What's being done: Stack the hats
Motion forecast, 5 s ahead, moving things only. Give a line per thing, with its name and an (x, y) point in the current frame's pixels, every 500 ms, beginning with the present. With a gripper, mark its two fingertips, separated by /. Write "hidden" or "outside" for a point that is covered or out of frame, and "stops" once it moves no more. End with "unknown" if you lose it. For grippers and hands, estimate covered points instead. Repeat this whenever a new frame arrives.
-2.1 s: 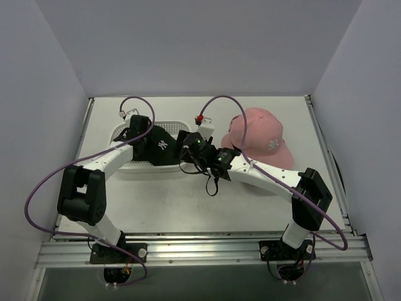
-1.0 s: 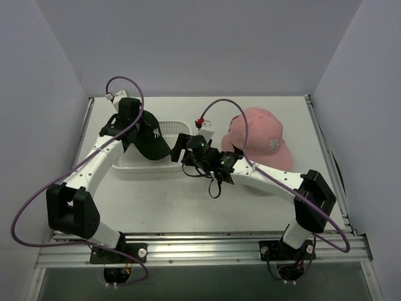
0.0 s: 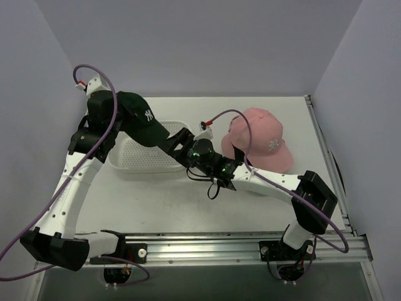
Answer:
dark green baseball cap: (138, 118) (137, 121) (140, 127) (147, 133) (159, 125) (186, 109) (227, 96) (247, 102) (257, 108) (260, 116) (260, 120)
robot's left gripper: (130, 109)/(130, 109) (128, 110)/(128, 110) (131, 122)/(131, 122) (132, 134)/(133, 133) (118, 139)/(136, 132) (122, 139)/(140, 133) (131, 140)/(148, 136) (139, 144)/(157, 143) (141, 147)/(158, 146) stops
robot's right gripper: (157, 144)/(167, 151) (155, 141)/(163, 149) (159, 141)/(164, 146) (164, 137)/(164, 137) (173, 134)/(173, 134) (207, 109)/(207, 109) (249, 103)/(249, 103) (270, 112)/(270, 112) (278, 120)/(278, 120) (280, 127)/(280, 127) (280, 132)/(280, 132)

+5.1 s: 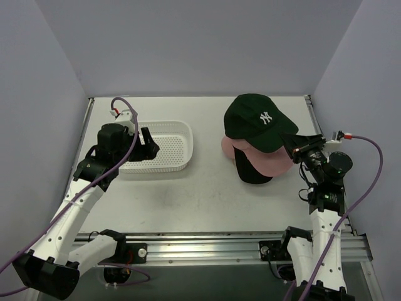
dark green baseball cap: (259, 122) (260, 127) (259, 131) (259, 133) (261, 135) (261, 137) stops
robot's left gripper: (141, 149)/(159, 148) (141, 149)/(159, 148) (142, 149)/(159, 148) (142, 150)/(160, 150) (144, 152)/(161, 152) (146, 152)/(163, 152) (146, 152)/(164, 152) (146, 152)/(164, 152) (147, 152)/(164, 152) (146, 152)/(164, 152) (143, 137)/(161, 137)
robot's right gripper: (280, 133)/(280, 133) (281, 138)/(281, 138) (279, 146)/(279, 146) (277, 150)/(277, 150) (279, 152)/(279, 152) (280, 155)/(280, 155) (277, 162)/(278, 168) (281, 154)/(284, 162) (284, 158)/(289, 172) (302, 147)/(311, 162) (300, 124)/(314, 136)

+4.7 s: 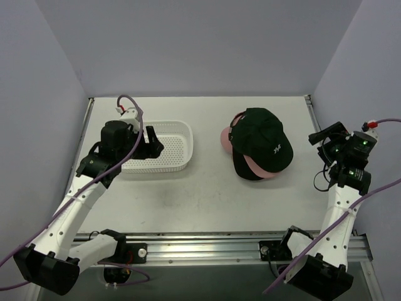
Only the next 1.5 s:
robot's left gripper: (146, 147)/(163, 147) (138, 131)/(157, 132) (128, 133)/(148, 132) (126, 141)/(147, 140)
robot's right gripper: (310, 136)/(322, 151) (294, 111)/(313, 119) (273, 117)/(298, 120) (280, 120)/(305, 127)

